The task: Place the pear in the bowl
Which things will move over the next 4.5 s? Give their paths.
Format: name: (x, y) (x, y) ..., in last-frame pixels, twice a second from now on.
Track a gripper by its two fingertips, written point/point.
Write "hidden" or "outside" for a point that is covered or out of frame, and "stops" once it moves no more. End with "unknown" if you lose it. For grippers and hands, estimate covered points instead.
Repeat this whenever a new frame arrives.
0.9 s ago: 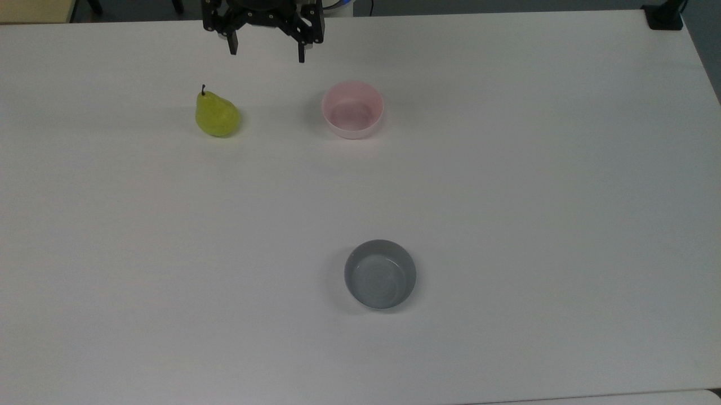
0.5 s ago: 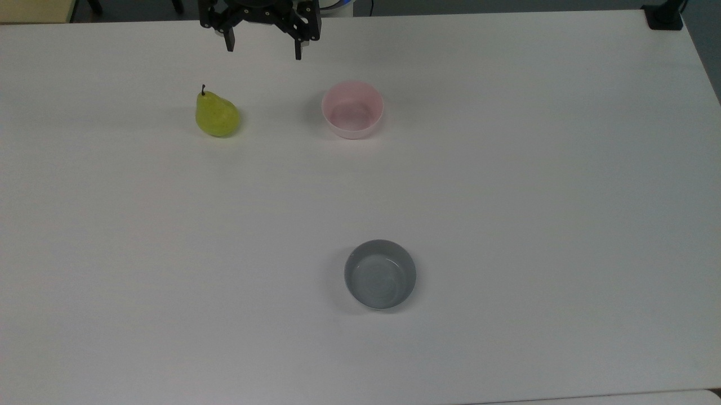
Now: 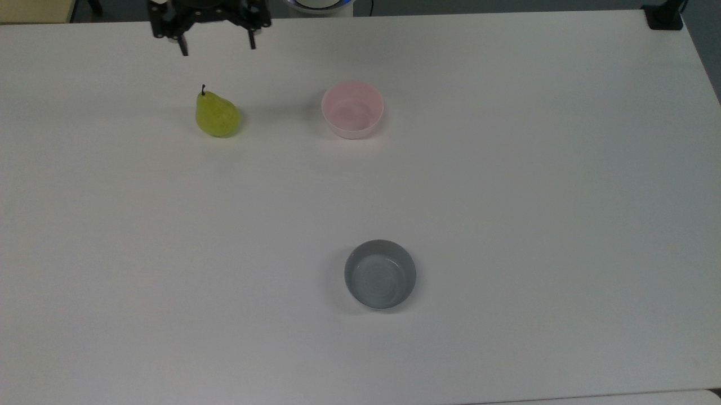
green pear: (217, 115) (217, 115) (217, 115) (216, 115) (268, 93) (340, 94) (355, 102) stops
gripper: (190, 49)/(251, 44) (194, 75)/(244, 61) (192, 111)/(236, 100) (195, 115)/(231, 105) (243, 93)/(283, 85) (322, 91)/(360, 86) (336, 100)/(372, 96) (332, 101)/(377, 97) (281, 73)/(337, 76) (242, 30)/(304, 37)

